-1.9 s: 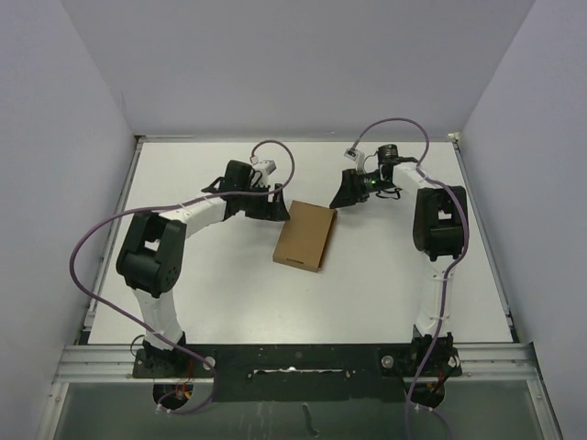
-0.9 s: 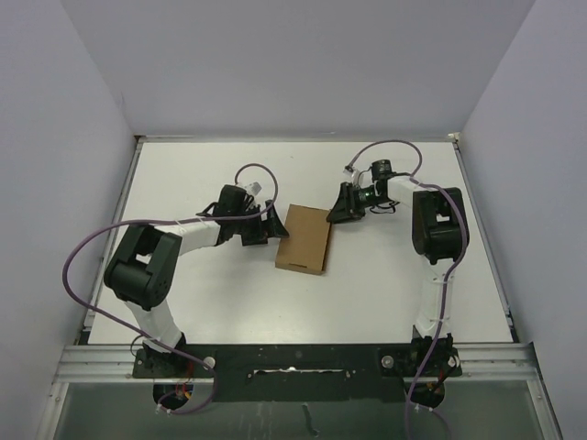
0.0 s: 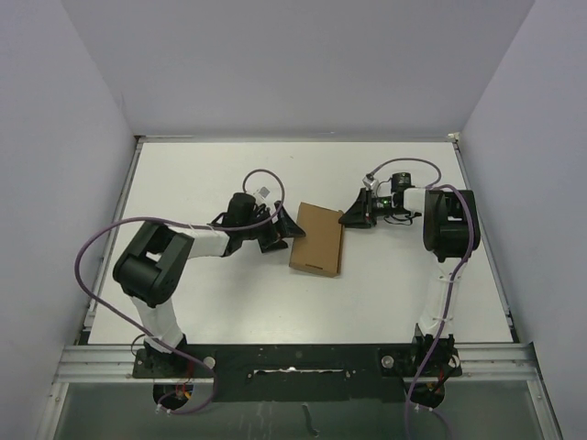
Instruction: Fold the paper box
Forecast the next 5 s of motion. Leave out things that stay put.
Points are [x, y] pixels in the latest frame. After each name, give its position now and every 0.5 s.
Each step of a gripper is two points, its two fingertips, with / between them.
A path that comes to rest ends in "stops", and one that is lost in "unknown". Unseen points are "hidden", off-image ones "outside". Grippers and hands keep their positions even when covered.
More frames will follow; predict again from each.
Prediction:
brown cardboard box: [317, 239] [319, 237] [315, 234] [311, 232] [312, 231] [313, 230] [311, 229] [309, 228] stops
robot's left gripper: [288, 245]/[305, 234] [308, 233]/[313, 229] [305, 229]/[309, 228] [298, 229]/[301, 235] [299, 227]/[301, 235] [300, 226]/[302, 233] [299, 225]/[301, 232] [297, 224]/[299, 230] stops
robot's right gripper: [340, 222]/[342, 225] [340, 221]/[344, 225] [350, 208]/[356, 212] [356, 199]/[362, 190] [357, 221]/[364, 200] [361, 215]/[367, 198] [353, 217]/[355, 208] [350, 214]/[350, 211] stops

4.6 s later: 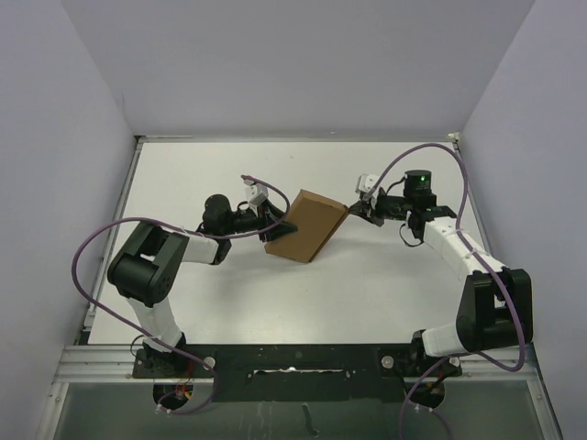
robot's right gripper: [349, 210]/[350, 209] [349, 211]/[349, 209] [348, 211]/[348, 209] [346, 211]/[347, 209] [345, 211]/[346, 209] [344, 211]/[345, 209] [345, 221]/[347, 210] [360, 208]/[361, 207] [344, 219]/[345, 219] [337, 214]/[338, 214] [337, 210]/[338, 210]

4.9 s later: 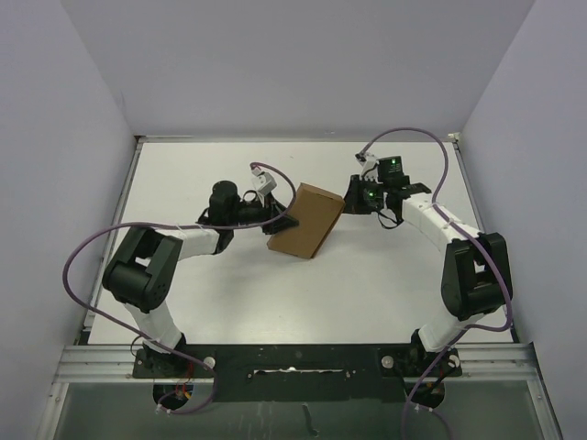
brown cardboard box: [306, 220] [311, 217] [305, 215] [301, 211] [300, 210] [297, 209] [295, 212] [291, 212] [295, 216] [303, 221] [309, 223]
robot's left gripper: [297, 217]/[299, 222] [303, 215]/[306, 220] [291, 212]/[295, 216] [288, 211]/[292, 214] [290, 208]/[295, 210] [285, 206]/[289, 207] [283, 211]/[287, 211] [280, 209]/[285, 208] [283, 210]/[288, 210] [295, 219]/[298, 219] [301, 221]/[305, 222]
robot's right gripper: [337, 210]/[338, 210] [341, 206]/[342, 206] [341, 213]/[342, 214] [326, 235]/[327, 235] [317, 239]/[318, 239] [331, 229]/[332, 229] [319, 242]/[320, 242] [312, 243]/[313, 243] [323, 231]/[324, 231] [326, 224]/[327, 224] [339, 216]/[340, 216]

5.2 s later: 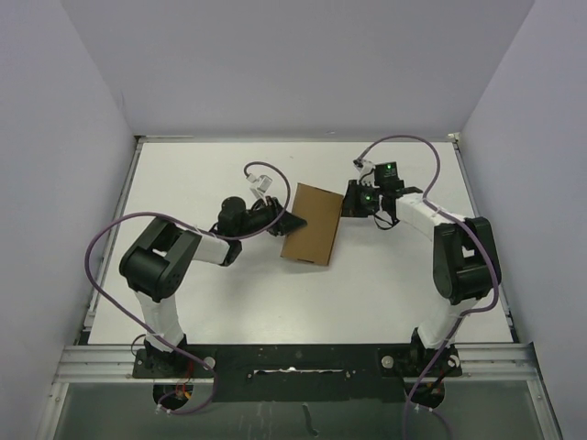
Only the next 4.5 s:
brown cardboard box: [313, 225] [291, 209] [270, 194] [256, 193] [252, 208] [254, 210] [276, 220] [296, 234] stops
robot's left gripper: [303, 220]/[306, 221] [269, 209]/[273, 207] [263, 197]/[268, 194] [252, 195]/[260, 197] [243, 195]/[255, 200] [248, 206]/[266, 213] [274, 208]/[291, 213] [288, 224]/[303, 228] [227, 194]/[246, 188] [180, 146]/[210, 149]
robot's right gripper: [335, 214]/[336, 214] [356, 201]/[357, 200] [364, 199]/[366, 198] [367, 198]/[369, 197] [368, 198]/[370, 197] [369, 198]/[370, 197] [369, 198]/[370, 197] [369, 198]/[371, 197] [376, 194]/[397, 172] [411, 130]/[447, 104]

